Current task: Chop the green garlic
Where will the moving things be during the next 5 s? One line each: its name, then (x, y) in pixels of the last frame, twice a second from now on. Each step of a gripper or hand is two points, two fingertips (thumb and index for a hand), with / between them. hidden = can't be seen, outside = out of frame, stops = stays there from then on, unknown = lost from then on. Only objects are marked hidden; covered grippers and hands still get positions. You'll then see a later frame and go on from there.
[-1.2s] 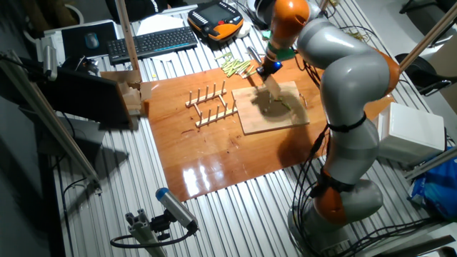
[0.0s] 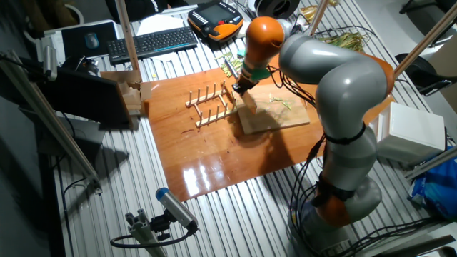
kitchen knife with metal handle: (241, 87) (240, 87) (239, 88) (243, 89) (242, 90) (238, 91) (232, 92) (228, 93) (224, 94) stops
wooden peg rack: (211, 106) (211, 106) (211, 106) (211, 108) (214, 117) (215, 122) stops
human hand: outside outside outside (214, 93)/(208, 98) (213, 93)/(209, 104) (202, 72)/(200, 85) (184, 36)/(184, 47) (170, 20)/(170, 29) (161, 18)/(160, 26) (157, 19)/(156, 27) (156, 21)/(154, 29)
gripper: (240, 94)/(241, 94) (237, 95)/(238, 95) (240, 95)/(240, 94) (242, 95)/(242, 95) (241, 96)/(241, 96) (238, 97)/(238, 97) (228, 100)/(229, 100) (227, 99)/(227, 99) (224, 99)/(225, 99) stops

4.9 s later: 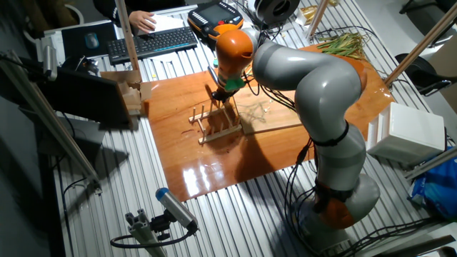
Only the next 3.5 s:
kitchen knife with metal handle: (223, 97) (225, 99) (226, 102) (226, 105) stops
human hand: (156, 21)/(154, 29) (156, 22)/(155, 30) (156, 23)/(155, 31) (157, 24)/(156, 31) (157, 24)/(156, 31) (157, 24)/(156, 31) (156, 21)/(154, 29) (173, 26)/(173, 34)
gripper: (223, 101)/(223, 101) (224, 105)/(224, 104) (227, 105)/(227, 105) (225, 110)/(226, 110) (224, 111)/(227, 110) (222, 107)/(228, 106) (229, 102)/(232, 101) (233, 100)/(233, 100)

